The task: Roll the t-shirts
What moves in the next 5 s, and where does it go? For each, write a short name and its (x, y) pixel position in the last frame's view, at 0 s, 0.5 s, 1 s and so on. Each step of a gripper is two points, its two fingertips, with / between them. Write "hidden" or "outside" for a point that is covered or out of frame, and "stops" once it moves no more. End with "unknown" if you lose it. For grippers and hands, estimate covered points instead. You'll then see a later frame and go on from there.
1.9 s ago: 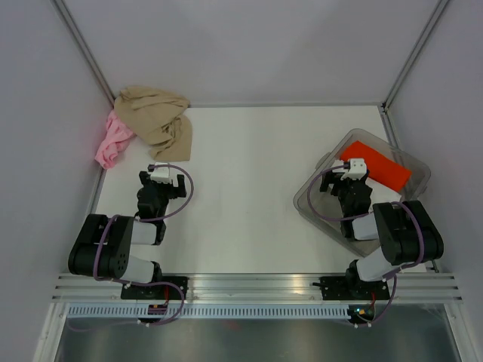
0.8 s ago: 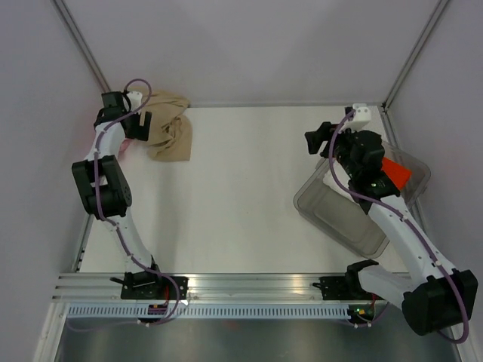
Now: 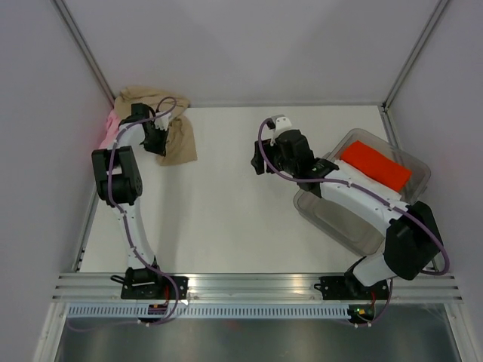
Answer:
tan t-shirt: (159, 122) (179, 149) (211, 208) (215, 218) (212, 216) (195, 168) (200, 152) (228, 172) (225, 177) (222, 181) (218, 178)
robot's left gripper: (166, 154)/(166, 154) (201, 164)/(201, 164) (181, 181)/(189, 195) (163, 203)/(175, 217) (169, 198)/(169, 198) (165, 124)/(165, 124) (232, 54)/(232, 54) (159, 124)/(159, 124) (149, 183)/(149, 183) (145, 187)/(145, 187) (129, 175)/(129, 175)
robot's right gripper: (252, 162)/(269, 157) (233, 176)/(248, 170) (242, 191)/(259, 186) (245, 236)/(261, 230) (241, 223)/(241, 223) (242, 137)/(242, 137) (275, 145)/(275, 145) (268, 155)/(276, 154) (239, 217)/(258, 204) (260, 218)/(260, 218) (243, 124)/(243, 124)

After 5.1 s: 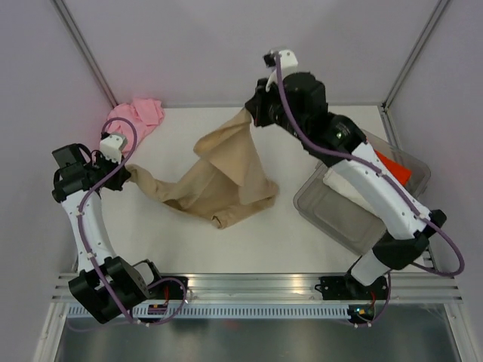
tan t-shirt: (217, 177) (212, 179) (211, 181) (208, 182) (206, 182) (206, 182) (204, 181) (193, 176) (209, 193) (203, 134) (208, 128)
robot's left gripper: (129, 174)/(129, 174) (138, 183)/(138, 183) (132, 202)/(139, 207) (145, 186)/(155, 197) (139, 188)/(149, 192) (134, 197)/(143, 200) (140, 205)/(140, 205) (97, 164)/(97, 164) (95, 154)/(95, 154) (117, 100)/(117, 100) (137, 164)/(143, 169)
robot's right gripper: (247, 103)/(247, 103) (268, 128)/(288, 128) (257, 175)/(263, 174) (262, 201)/(278, 198) (263, 200)/(279, 199) (269, 199)/(272, 199) (263, 194)/(263, 194) (271, 153)/(271, 153) (288, 148)/(288, 148) (261, 76)/(261, 76) (263, 134)/(263, 134)

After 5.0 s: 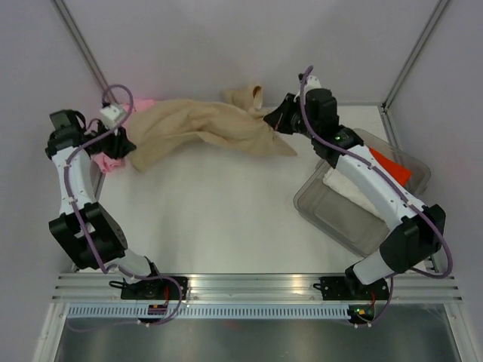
tan t-shirt: (208, 127) (214, 149) (214, 149) (214, 149) (214, 149) (214, 149) (213, 149) (206, 148) (189, 163) (189, 123) (211, 107)
robot's left gripper: (131, 143)/(136, 147) (132, 179)/(140, 187) (139, 161)/(147, 166) (140, 163)/(147, 168) (144, 170)/(147, 172) (144, 170)/(148, 173) (146, 174)/(146, 174) (71, 125)/(71, 125) (53, 112)/(53, 112) (103, 100)/(103, 100) (91, 71)/(91, 71)
robot's right gripper: (265, 118)/(265, 118) (261, 157)/(261, 157) (262, 157)/(262, 157) (263, 161)/(263, 161) (264, 162)/(264, 162) (265, 162)/(265, 162) (266, 164)/(266, 164) (286, 123)/(286, 123) (294, 114)/(294, 114) (279, 48)/(279, 48) (309, 58)/(309, 58)

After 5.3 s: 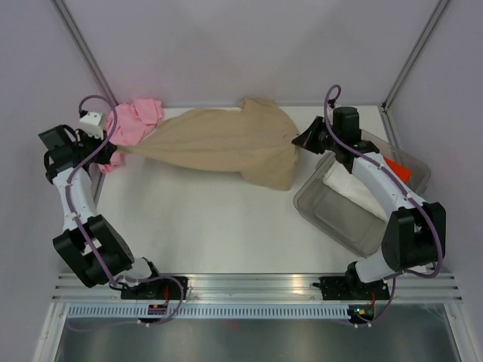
tan t-shirt: (225, 143) (210, 174) (208, 183) (208, 183) (208, 183) (208, 184) (211, 190) stops
robot's left gripper: (115, 146)/(115, 146) (103, 188)/(103, 188) (104, 200)/(104, 200) (104, 198)/(104, 198) (104, 197)/(104, 197) (105, 198)/(105, 198) (100, 192)/(100, 192) (108, 186)/(108, 186) (108, 176)/(108, 176) (114, 175)/(114, 175) (104, 195)/(104, 195)
robot's right gripper: (293, 141)/(293, 141) (274, 178)/(274, 178) (265, 189)/(267, 190) (262, 173)/(274, 174) (264, 215)/(278, 214) (264, 219)/(264, 219) (258, 246)/(258, 246) (274, 212)/(274, 212) (275, 193)/(275, 193) (275, 184)/(275, 184) (270, 212)/(270, 212)

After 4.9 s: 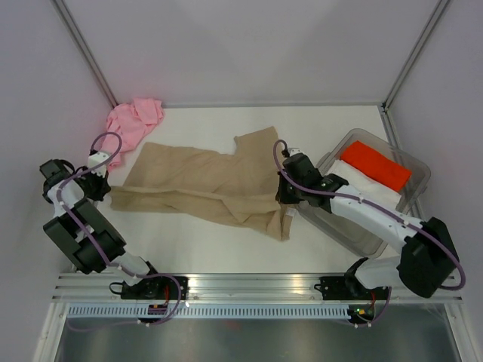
tan t-shirt: (211, 186) (211, 196) (210, 195) (209, 193) (208, 192) (208, 192) (208, 192) (208, 192) (208, 192) (208, 193) (206, 200)
robot's left gripper: (110, 189)/(110, 189) (104, 207)/(104, 207) (92, 226)/(92, 226) (100, 206)/(100, 206) (108, 195)/(108, 195) (111, 196)/(111, 196) (103, 193)/(111, 197) (94, 215)/(106, 216) (103, 220)/(114, 221) (110, 219)/(110, 219) (105, 232)/(105, 232)
robot's right gripper: (276, 198)/(276, 198) (274, 247)/(274, 247) (282, 254)/(282, 254) (281, 227)/(281, 227) (280, 209)/(280, 209) (280, 205)/(280, 205) (268, 191)/(281, 190) (289, 225)/(295, 225) (283, 238)/(291, 239) (294, 240)/(294, 240) (300, 243)/(303, 244)

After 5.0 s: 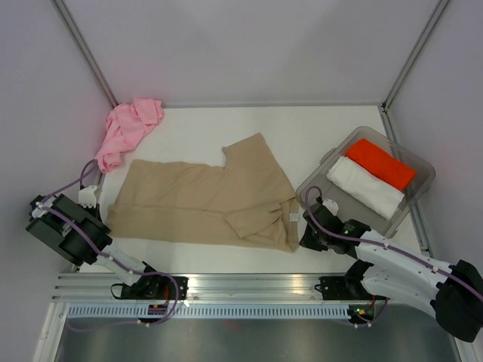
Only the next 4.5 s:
robot's right gripper: (300, 243)/(302, 243) (280, 243)/(288, 242) (287, 244)/(287, 244) (294, 249)/(295, 249) (289, 253)/(295, 253) (296, 253)/(302, 254) (294, 254)/(294, 254) (301, 244)/(301, 244) (304, 251)/(309, 252) (288, 255)/(297, 254)

